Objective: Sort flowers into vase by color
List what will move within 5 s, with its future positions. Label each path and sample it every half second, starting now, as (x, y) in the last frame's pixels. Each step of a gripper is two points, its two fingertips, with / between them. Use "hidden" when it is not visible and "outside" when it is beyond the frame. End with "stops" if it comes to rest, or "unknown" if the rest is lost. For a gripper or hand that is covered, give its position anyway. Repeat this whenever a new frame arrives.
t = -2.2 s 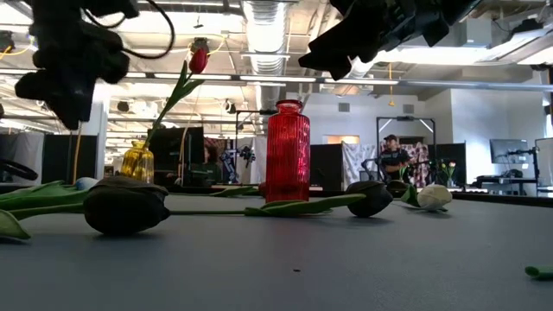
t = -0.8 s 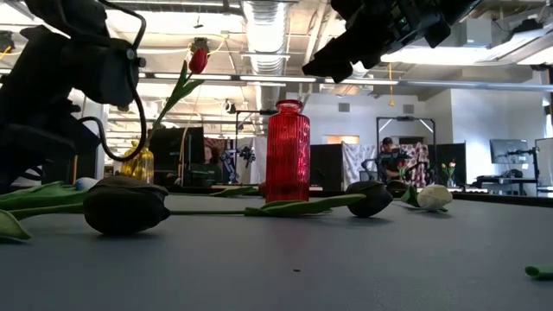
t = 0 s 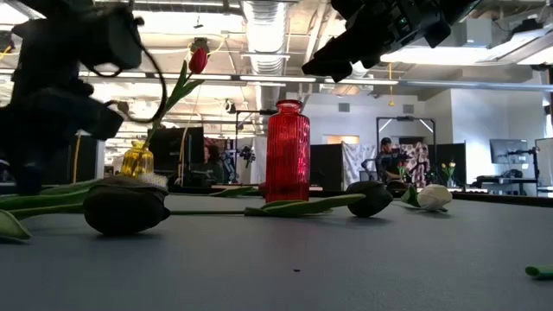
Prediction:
pale blue tulip: (91, 186) (149, 97) (158, 34) (151, 27) (143, 33) (135, 38) (137, 43) (141, 47) (145, 52) (154, 69) (151, 80)
robot's left gripper: (33, 196)/(33, 196) (154, 103)/(154, 103) outside outside (144, 14)/(144, 14) (135, 28)/(135, 28) (136, 42)/(136, 42) (140, 56)/(140, 56) (147, 68)/(147, 68) (153, 85)/(153, 85) (149, 94)/(149, 94)

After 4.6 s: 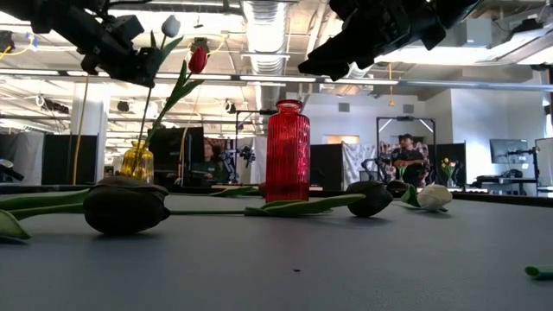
pale blue tulip: (156, 73) (149, 82) (175, 95) stops
white tulip: (424, 197) (424, 197) (424, 197) (424, 197) (424, 197) (424, 197) (424, 197) (424, 197) (414, 192) (402, 168) (384, 109)
robot's left gripper: (154, 88)/(154, 88) (147, 95)/(148, 96) (145, 106)/(153, 106) (149, 98)/(157, 95) (147, 82)/(151, 72) (148, 74)/(148, 63) (150, 93)/(149, 85) (152, 99)/(151, 92) (152, 99)/(151, 92) (160, 93)/(159, 86) (186, 67)/(184, 57)
robot's right gripper: (309, 57)/(300, 68) (309, 57)/(300, 68) (309, 57)/(300, 68) (309, 56)/(300, 70) (339, 84)/(329, 95) (392, 150)/(375, 146) (416, 174)/(391, 169) (413, 205)/(389, 202) (408, 204)/(399, 203) (397, 176)/(395, 176) (392, 134)/(392, 134)

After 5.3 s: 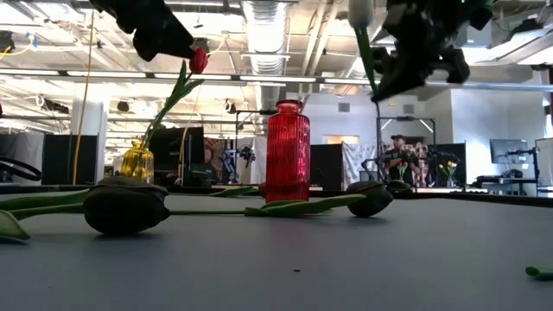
white tulip: (370, 65) (334, 59) (298, 53) (262, 48) (262, 49) (260, 49) (243, 40) (194, 29) (180, 34) (166, 38) (158, 46)
robot's left gripper: (195, 55)/(193, 44) (227, 18)/(225, 5) (268, 33)/(271, 24) (274, 30)/(276, 20) (274, 31)/(275, 25) (274, 29)/(274, 29) outside outside (162, 10)/(162, 10) (162, 36)/(162, 36) (160, 68)/(160, 68)
robot's right gripper: (371, 99)/(371, 99) (323, 38)/(322, 39) outside (278, 3)/(278, 4) (277, 7)/(277, 7) (278, 8)/(277, 11) (289, 12)/(285, 21) (311, 62)/(306, 70) (326, 83)/(318, 92) (321, 83)/(314, 91) (320, 85)/(314, 92)

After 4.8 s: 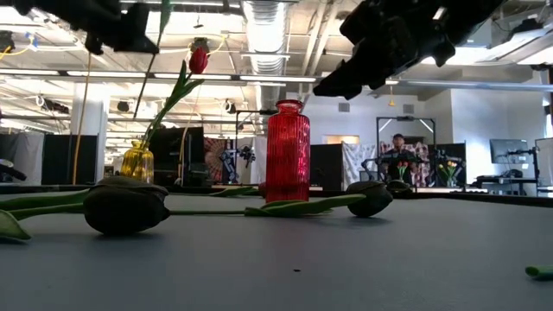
white tulip: (158, 41) (159, 53) (159, 64) (159, 75) (157, 86) (155, 97) (150, 102) (144, 105) stops
robot's left gripper: (160, 56)/(160, 56) (161, 69)/(161, 69) (160, 72)/(160, 72) (156, 93)/(156, 93) (152, 105)/(152, 105) (152, 113)/(152, 113) (152, 115)/(158, 113) (147, 99)/(154, 91) (141, 79)/(141, 62) (131, 42)/(119, 18) (134, 33)/(108, 6)
robot's right gripper: (320, 84)/(314, 92) (320, 85)/(314, 92) (320, 84)/(314, 92) (321, 85)/(314, 92) (320, 84)/(314, 92) (321, 85)/(314, 92) (321, 85)/(315, 93) (322, 87)/(315, 94) (321, 86)/(316, 95) (320, 74)/(316, 88) (333, 31)/(327, 56)

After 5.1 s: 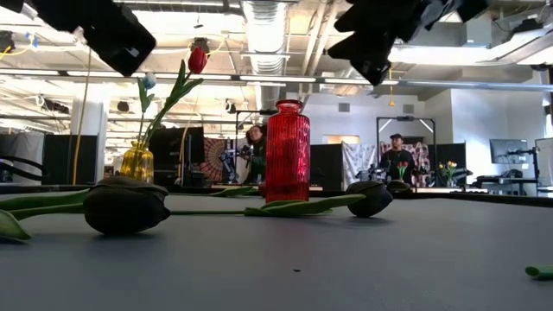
black tulip: (298, 206) (298, 206) (298, 206) (298, 206) (298, 206) (298, 206) (298, 206) (301, 207) (301, 177) (276, 85) (182, 23)
robot's left gripper: (143, 44)/(117, 20) (199, 108)/(181, 100) (232, 191)/(220, 194) (218, 216)/(213, 217) (224, 200)/(224, 200) (227, 184)/(217, 186) (213, 216)/(203, 221) (204, 229)/(204, 229) (215, 175)/(215, 175) (192, 102)/(192, 102) (172, 18)/(172, 18)
robot's right gripper: (337, 29)/(331, 54) (358, 21)/(351, 50) (362, 19)/(354, 49) (373, 14)/(366, 46) (383, 4)/(375, 40) (383, 5)/(375, 40) (382, 4)/(374, 40) (379, 5)/(372, 40) (380, 6)/(372, 41) outside outside

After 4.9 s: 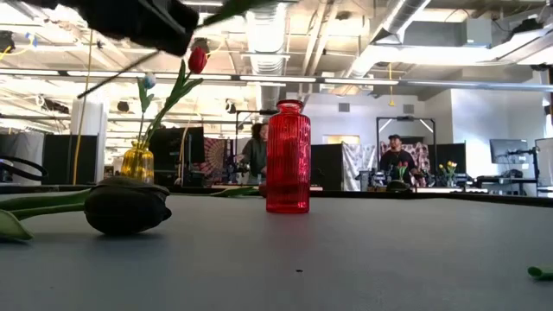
black tulip: (203, 22) (98, 24) hidden hidden hidden (206, 13) (218, 17) (233, 21) (243, 17) (279, 31) (293, 43)
robot's left gripper: (178, 36)/(178, 36) outside outside outside outside outside outside outside outside (241, 7)/outside (220, 44)/(219, 38)

